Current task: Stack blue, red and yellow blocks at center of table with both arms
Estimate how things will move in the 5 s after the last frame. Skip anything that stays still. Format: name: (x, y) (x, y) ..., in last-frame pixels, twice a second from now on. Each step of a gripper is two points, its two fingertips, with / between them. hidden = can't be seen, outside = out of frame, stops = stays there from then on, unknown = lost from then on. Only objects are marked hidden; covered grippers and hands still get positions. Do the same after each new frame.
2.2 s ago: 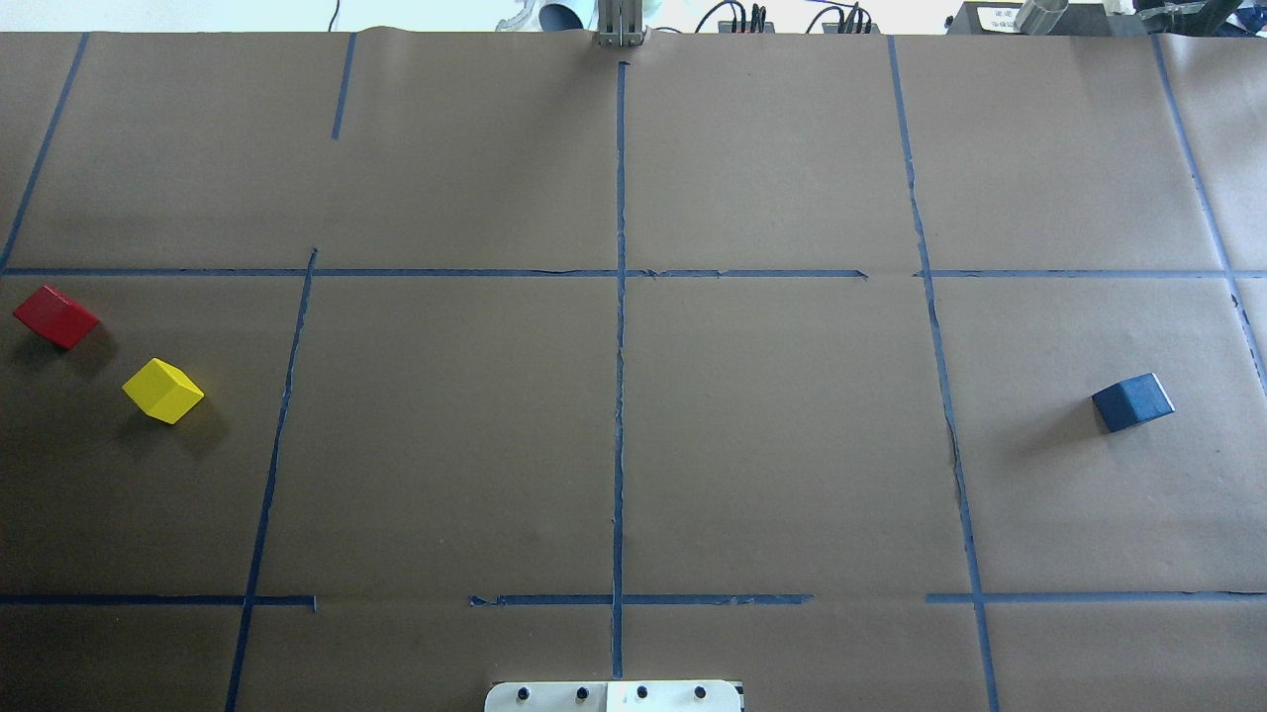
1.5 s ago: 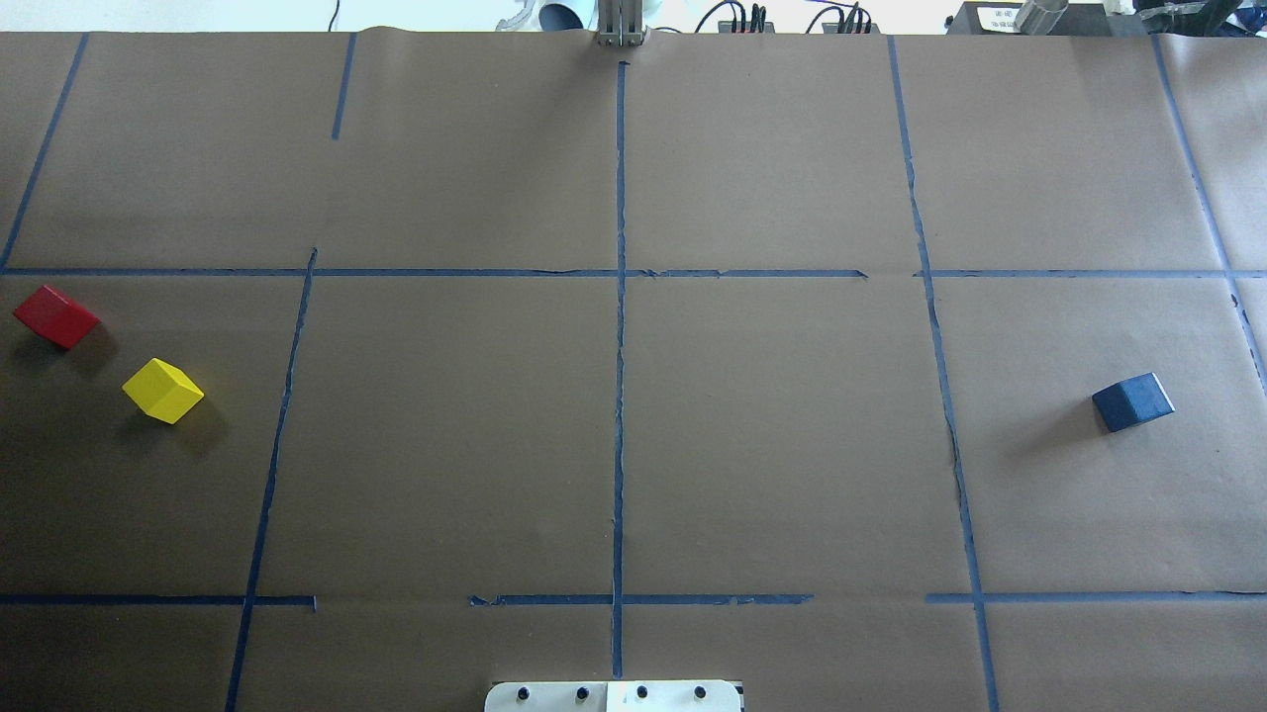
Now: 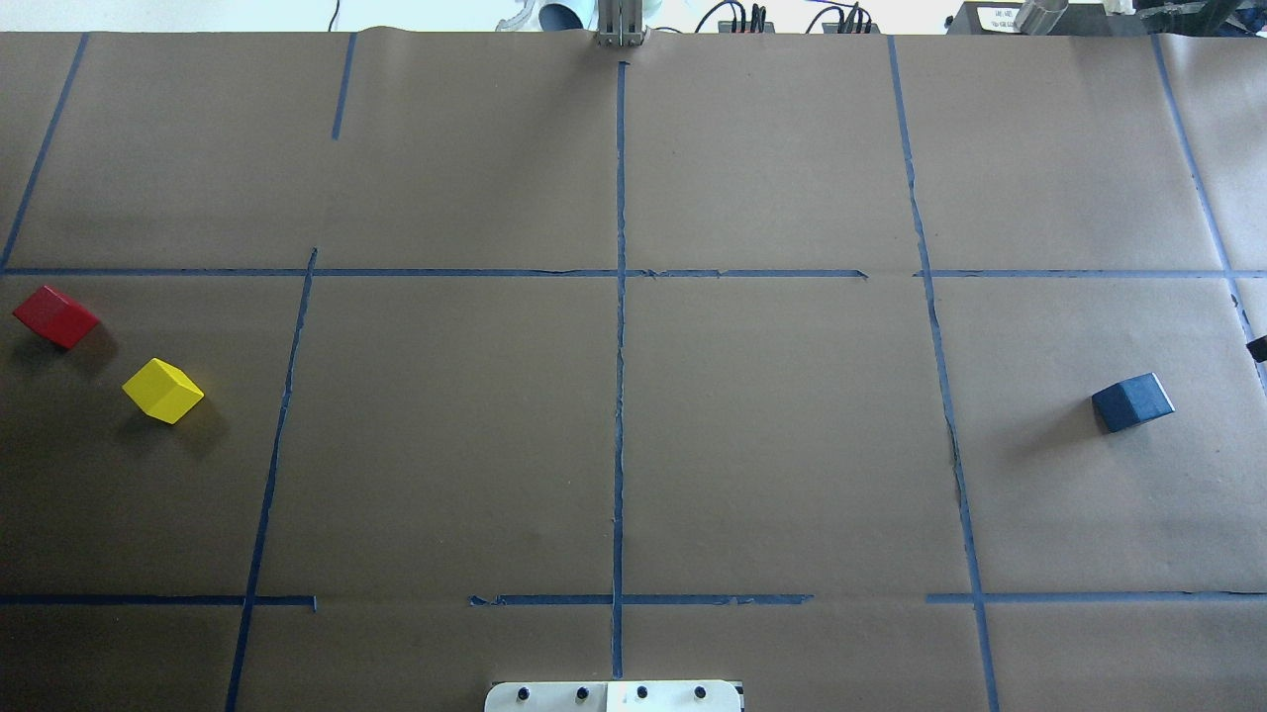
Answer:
blue block: (1132, 401) (1132, 401) (1132, 401) (1132, 401) (1051, 379) (934, 362) (746, 359) (642, 350) (618, 353) (619, 363) (620, 372)
robot's right gripper: (1253, 354)/outside (1155, 371)/(1219, 347) (1124, 394)/(1185, 369) (1119, 409)/(1173, 386) (1092, 391)/(1126, 376) (921, 361)/(956, 353) (722, 352)/(764, 354) (606, 338)/(650, 344) (597, 349)/(640, 353) (598, 366)/(640, 368) (599, 367)/(644, 369)

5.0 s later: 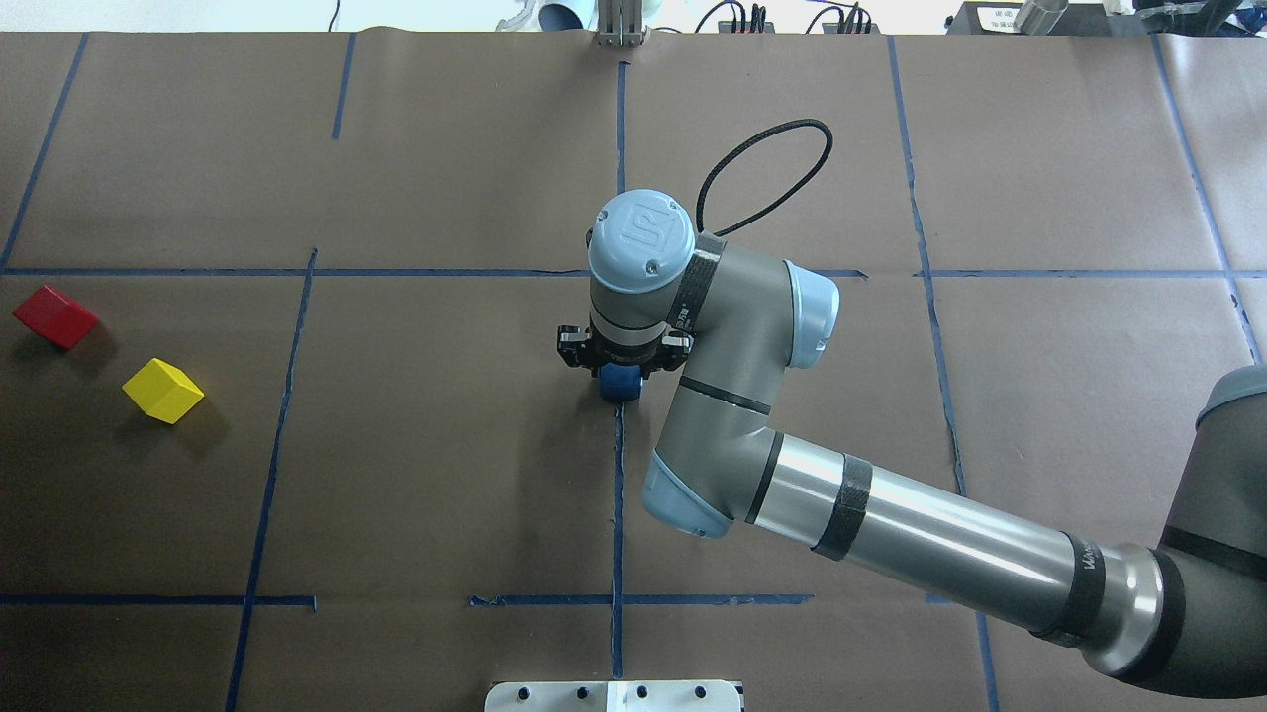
red block: (55, 316) (55, 316) (55, 316) (55, 316) (55, 316) (55, 316) (55, 316) (55, 316) (54, 315) (106, 290) (246, 296)
robot's left gripper: outside outside outside/(33, 353) (82, 324)/(131, 367) (62, 308)/(112, 351) (7, 274)/(65, 310) (14, 286)/(71, 317) (14, 297)/(68, 328) (35, 301)/(75, 324) (88, 286)/(118, 300) (201, 230)/(238, 227)
robot's right gripper: (600, 368)/(644, 369) (590, 341)/(663, 344) (727, 311)/(806, 317) (832, 316)/(911, 315) (849, 320)/(927, 318) (850, 321)/(928, 319) (849, 322)/(926, 319) (848, 322)/(926, 319) (849, 321)/(926, 319) (872, 323)/(951, 321) (967, 314)/(1049, 314)

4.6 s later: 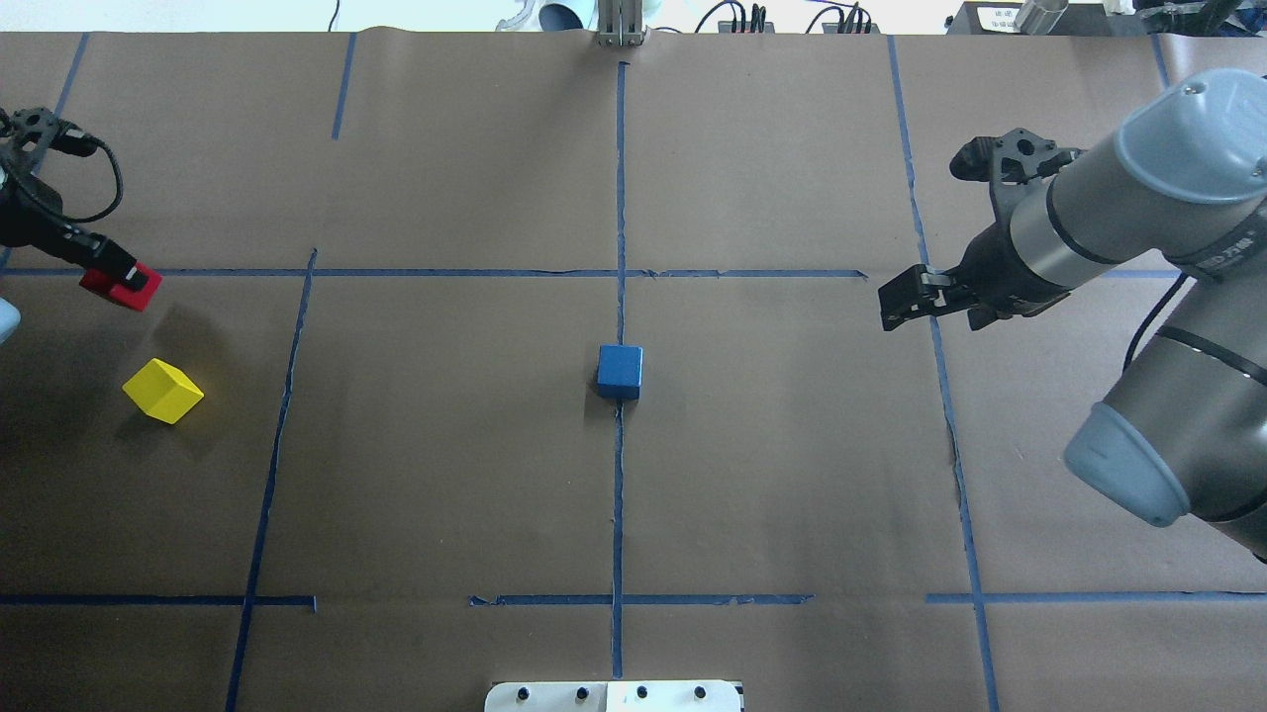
red block: (121, 283) (281, 299) (441, 316) (589, 347) (606, 352) (615, 352) (616, 355) stops
robot's left gripper: (111, 273)/(143, 284) (242, 234)/(279, 228) (438, 295)/(480, 282) (566, 342)/(613, 337) (604, 346)/(651, 345) (596, 345)/(641, 347) (595, 355)/(640, 357) (596, 351)/(641, 354) (599, 353)/(643, 357) (594, 356)/(649, 361) (584, 318)/(665, 322)
robot's right gripper: (892, 321)/(971, 320) (984, 312)/(1066, 311) (1045, 299)/(1128, 293) (1082, 295)/(1166, 285) stops

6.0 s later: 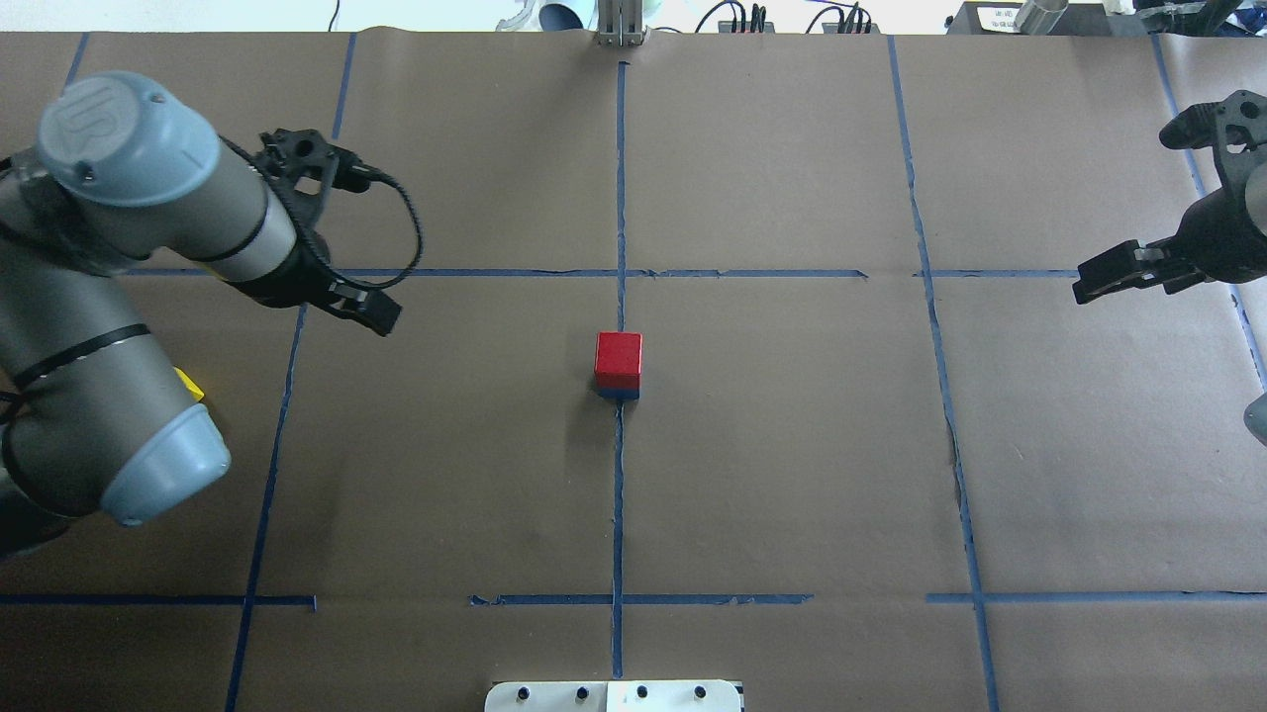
yellow block: (162, 390) (162, 390) (162, 390) (162, 390) (162, 390) (162, 390) (156, 383) (232, 342) (433, 323) (568, 324) (600, 340)
robot's left gripper: (312, 298)/(387, 325) (139, 297)/(203, 338) (95, 304)/(150, 344) (126, 328)/(174, 362) (140, 350)/(186, 383) (152, 365)/(198, 398) (156, 361)/(186, 382) (212, 328)/(245, 346) (435, 312)/(479, 319) (575, 305)/(623, 308) (590, 338)/(637, 341)
robot's right gripper: (1080, 295)/(1163, 285) (1103, 305)/(1184, 292) stops

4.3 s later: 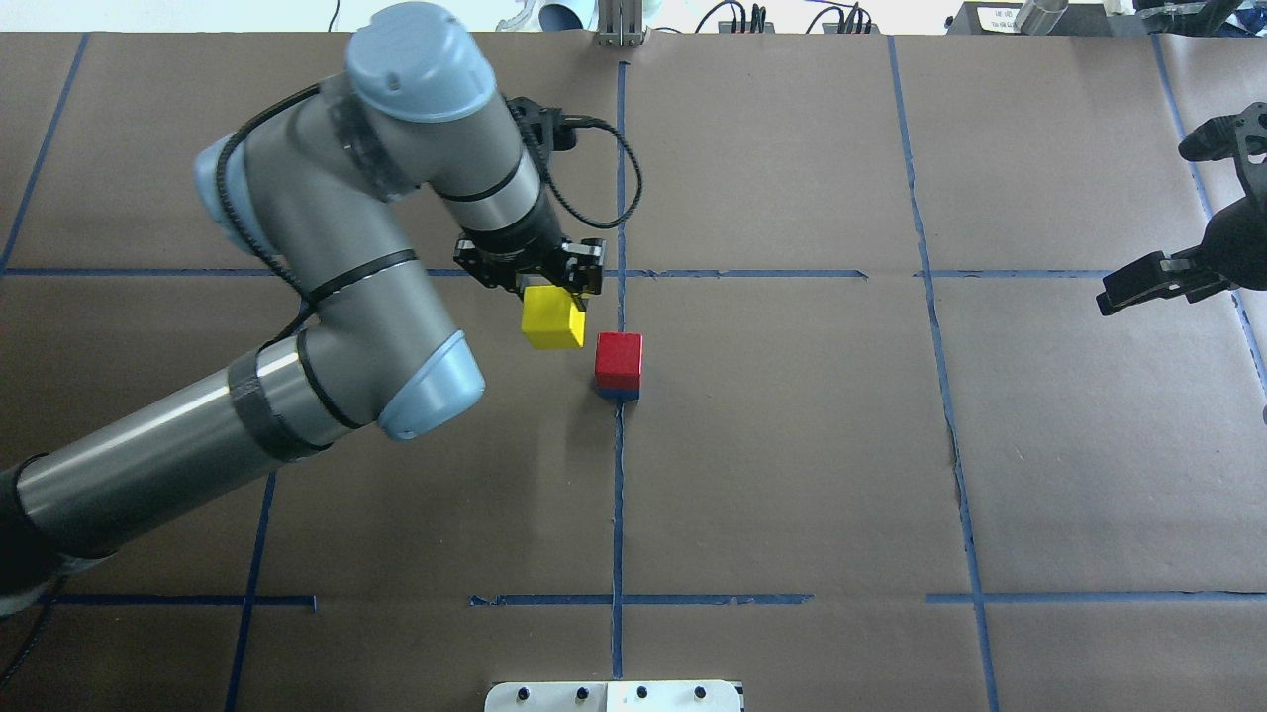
yellow block: (552, 316) (585, 333) (618, 349) stops
robot's left gripper: (532, 301)/(579, 305) (589, 330)/(636, 333) (596, 335)/(644, 338) (596, 323)/(644, 326) (595, 329)/(642, 332) (584, 323)/(664, 329) (585, 291)/(670, 295) (429, 268)/(515, 277) (150, 257)/(226, 288) outside outside
robot's right gripper: (1104, 305)/(1185, 293) (1104, 306)/(1185, 293) (1104, 305)/(1185, 292) (1105, 305)/(1186, 293) (1104, 305)/(1185, 293) (1104, 305)/(1185, 293) (1103, 305)/(1184, 293) (1121, 297)/(1200, 285) (1248, 261)/outside outside outside

